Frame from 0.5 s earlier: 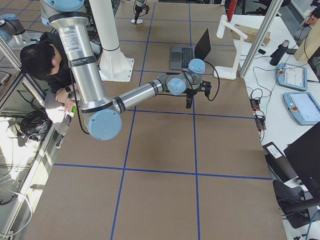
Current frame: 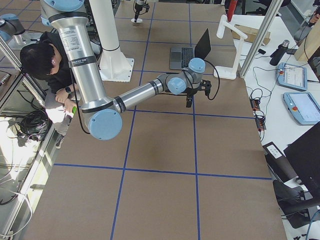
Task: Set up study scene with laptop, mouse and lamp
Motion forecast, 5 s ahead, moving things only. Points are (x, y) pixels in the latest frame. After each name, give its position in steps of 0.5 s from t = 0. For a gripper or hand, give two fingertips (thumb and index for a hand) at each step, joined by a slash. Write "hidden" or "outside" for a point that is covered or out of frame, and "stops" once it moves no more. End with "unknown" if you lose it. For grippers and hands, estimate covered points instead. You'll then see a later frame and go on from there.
white computer mouse: (137, 20) (142, 28) (148, 36) (157, 46) (166, 57) (175, 67) (174, 74) (174, 76) stops
robot's left gripper: (135, 19)/(134, 22) (134, 21)/(133, 23) (144, 34)/(144, 37) (155, 44)/(157, 48) (164, 55)/(166, 59) (173, 65)/(174, 70) (173, 71)/(173, 76) (173, 74)/(173, 79) (174, 74)/(174, 80) (176, 71)/(177, 79) (177, 49)/(178, 55)
robot's right gripper: (189, 95)/(188, 107) (189, 96)/(188, 107) (189, 97)/(188, 109) (189, 100)/(187, 111) (188, 100)/(187, 112) stops

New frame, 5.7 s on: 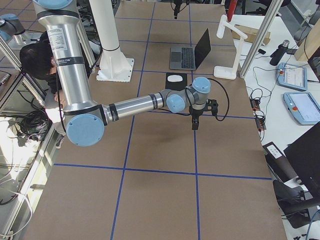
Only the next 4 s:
hand on the right: outside outside outside (76, 107)/(72, 110) (75, 108)/(70, 111) (74, 109)/(68, 111) (71, 109)/(66, 111) (68, 109)/(64, 111) (65, 109)/(61, 111)
robot's left gripper: (177, 13)/(174, 19) (181, 1)/(179, 6) outside/(180, 3) outside/(179, 0) stops
robot's right gripper: (193, 116)/(194, 129) (193, 130)/(192, 145) (190, 141)/(189, 157) (188, 141)/(186, 158) (183, 147)/(182, 164) (176, 152)/(174, 170) (173, 153)/(172, 171) (174, 152)/(173, 170) (175, 151)/(174, 169)

